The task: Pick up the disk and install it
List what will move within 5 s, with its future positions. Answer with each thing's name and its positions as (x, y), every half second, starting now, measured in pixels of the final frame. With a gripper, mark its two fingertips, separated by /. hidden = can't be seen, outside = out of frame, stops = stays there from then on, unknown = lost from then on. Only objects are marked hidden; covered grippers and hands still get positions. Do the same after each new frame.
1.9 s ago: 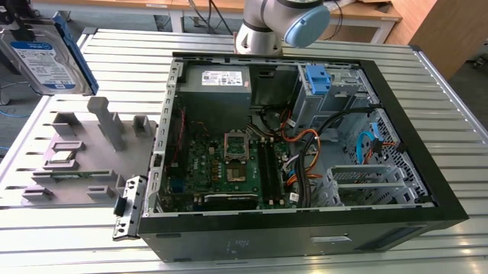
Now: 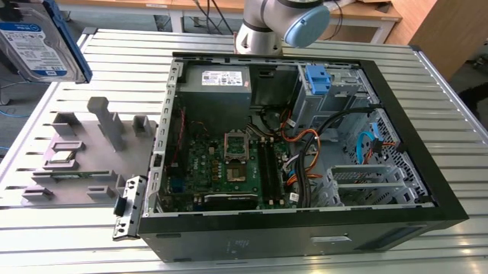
hard disk in blue caddy: (41, 41) (39, 38) (38, 35) (36, 32) (34, 29) (33, 27) (33, 26) (33, 26) (36, 26) (40, 27) (45, 27)
gripper: (22, 18)/(15, 29) (20, 15)/(12, 25) (17, 11)/(9, 21) (15, 7)/(7, 17) (12, 3)/(4, 13) outside/(1, 9) outside/(1, 9) outside/(1, 9) outside/(4, 9) outside/(10, 9) outside/(17, 9)

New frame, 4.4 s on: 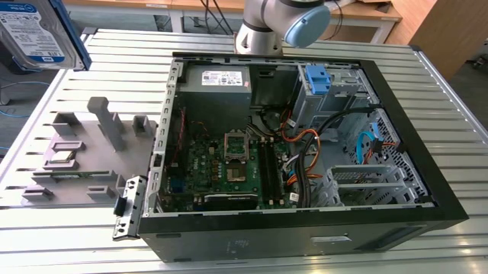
hard disk in blue caddy: (39, 27) (44, 27) (49, 27) (55, 28) (60, 28) (63, 28) (66, 28) (68, 27) (69, 25) (72, 25) (80, 25)
gripper: outside/(9, 9) outside/(16, 9) outside/(23, 9) outside/(31, 10) outside/(38, 10) outside/(44, 10) (56, 0)/(49, 10) outside/(49, 9) outside/(47, 5) outside/(51, 5) outside/(60, 5)

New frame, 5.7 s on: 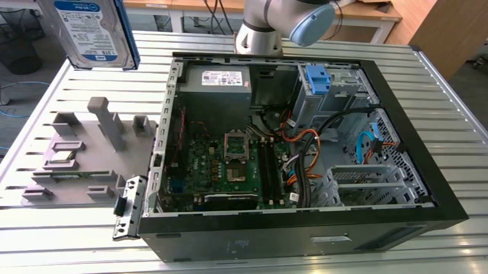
hard disk in blue caddy: (91, 26) (90, 24) (91, 24) (91, 24) (100, 24) (106, 24) (114, 25) (122, 25) (133, 26) (143, 26) (153, 27)
gripper: outside/(73, 6) outside/(72, 4) outside/(72, 3) outside/(74, 3) outside/(82, 4) outside/(91, 4) outside/(100, 4) outside/(109, 4) outside/(120, 5) outside/(131, 5) outside/(143, 6)

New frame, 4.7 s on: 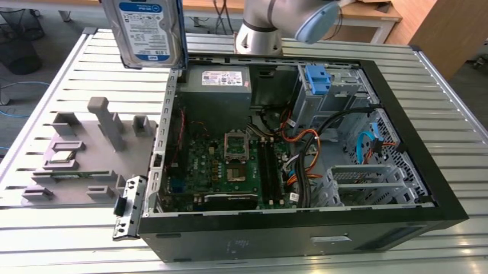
hard disk in blue caddy: (147, 27) (158, 27) (168, 28) (178, 28) (188, 29) (199, 29) (210, 30) (221, 31) (232, 33) (242, 34) (251, 36)
gripper: outside/(136, 5) outside/(147, 6) outside/(159, 6) outside/(170, 7) outside/(182, 7) outside/(193, 8) outside/(206, 8) outside/(218, 9) (230, 0)/(230, 10) (241, 2)/(242, 12) (251, 3)/(253, 13)

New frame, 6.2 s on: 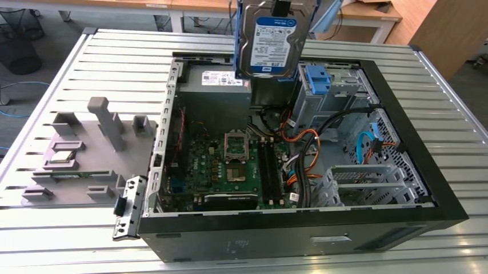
hard disk in blue caddy: (273, 39) (275, 42) (277, 45) (280, 48) (282, 52) (284, 55) (287, 59) (289, 63) (291, 66) (294, 71) (295, 75)
gripper: (273, 6)/(276, 16) (276, 8)/(279, 19) (279, 11)/(281, 22) (281, 14)/(284, 25) (284, 17)/(286, 28) (286, 20)/(289, 32) (288, 24)/(291, 36) (291, 27)/(294, 40) (293, 31)/(296, 44) (295, 35)/(299, 48) (298, 39)/(301, 53)

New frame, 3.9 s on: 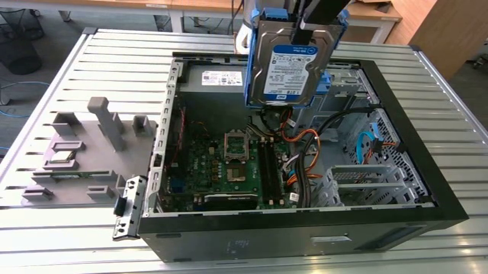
hard disk in blue caddy: (291, 65) (293, 70) (295, 74) (297, 79) (299, 84) (301, 88) (303, 91) (305, 95) (307, 99) (311, 101) (316, 103)
gripper: (292, 30)/(296, 43) (295, 34)/(298, 47) (297, 38)/(301, 52) (300, 43)/(303, 57) (302, 47)/(306, 62) (304, 52)/(308, 66) (307, 56)/(311, 71) (309, 61)/(313, 77) (311, 62)/(315, 79) (314, 63)/(318, 80) (320, 65)/(325, 81)

